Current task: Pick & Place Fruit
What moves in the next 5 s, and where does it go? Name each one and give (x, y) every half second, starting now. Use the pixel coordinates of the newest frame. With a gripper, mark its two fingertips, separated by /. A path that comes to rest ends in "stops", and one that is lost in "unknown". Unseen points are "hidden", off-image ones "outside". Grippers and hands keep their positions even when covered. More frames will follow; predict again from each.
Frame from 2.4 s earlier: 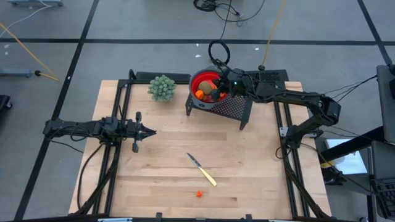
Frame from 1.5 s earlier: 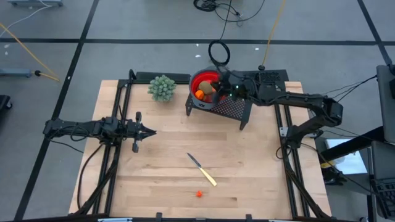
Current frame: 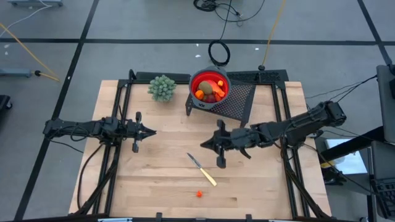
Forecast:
robot's right gripper: (201, 144)/(201, 144) (204, 165)/(204, 165) (203, 181)/(203, 181) (204, 190)/(204, 190) (204, 191)/(203, 190) (202, 194)/(202, 193) (201, 195)/(199, 191) (199, 196)/(194, 188) (201, 197)/(195, 189) stops

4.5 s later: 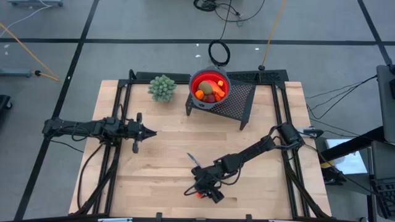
small red-orange fruit: (199, 194) (199, 195) (199, 193) (199, 191) (194, 179) (191, 165) (191, 152) (190, 139) (186, 125) (191, 100) (204, 79)
robot's right gripper: (201, 198)/(196, 190) (199, 198)/(195, 191) (199, 196)/(196, 192) (197, 194)/(196, 191) (195, 182)/(193, 179) (191, 167)/(190, 164) (192, 152)/(191, 148) (192, 146)/(191, 142) (187, 137)/(186, 133) (192, 100)/(193, 96) (207, 75)/(210, 73)

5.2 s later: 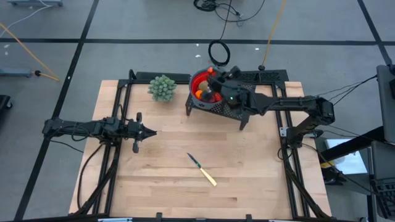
small red-orange fruit: (210, 70) (213, 78) (213, 79) (215, 80) (216, 82) stops
robot's right gripper: (210, 72)/(213, 69) (211, 79)/(214, 77) (212, 78)/(214, 76) (213, 81)/(216, 79) (215, 81)/(217, 79) (214, 82)/(217, 80) (214, 82)/(217, 80) (213, 83)/(218, 79) (211, 88)/(214, 84) (205, 122)/(206, 120) (207, 154)/(207, 154)

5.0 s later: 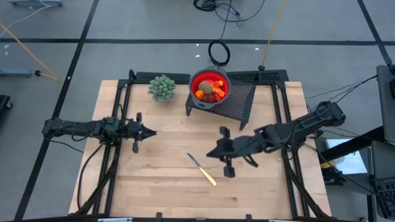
robot's right gripper: (207, 154)/(207, 154) (205, 163)/(205, 163) (206, 170)/(206, 170) (208, 181)/(208, 181) (208, 181)/(209, 176) (206, 182)/(209, 173) (206, 181)/(209, 173) (205, 178)/(208, 171) (206, 179)/(208, 173) (209, 176)/(210, 174) (211, 174)/(212, 172)

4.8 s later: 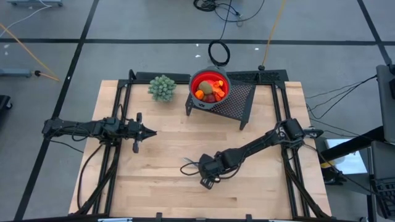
knife with cream handle: (202, 170) (206, 168) (207, 163) (226, 151) (248, 144) (251, 136) (248, 124) (243, 109) (239, 102) stops
robot's right gripper: (211, 175)/(212, 173) (213, 173)/(214, 171) (213, 169)/(214, 168) (232, 160)/(233, 159) (252, 152)/(254, 150) (255, 145)/(257, 144) (249, 132)/(251, 133) (242, 114)/(244, 115) (236, 107)/(238, 107) stops

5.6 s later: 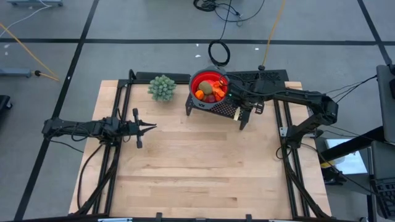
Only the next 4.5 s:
robot's left gripper: (157, 126)/(157, 127) (157, 126)/(157, 127) (157, 126)/(157, 127) (156, 125)/(157, 126) (154, 122)/(155, 123) (155, 122)/(155, 123) (155, 121)/(155, 122) (155, 118)/(155, 119) stops
robot's right gripper: (238, 106)/(242, 108) (239, 103)/(242, 104) (242, 97)/(242, 97) (239, 101)/(239, 101) (241, 116)/(241, 116) (243, 129)/(243, 129) (255, 126)/(255, 126) (260, 126)/(260, 126) (255, 130)/(255, 130) (249, 136)/(249, 136)

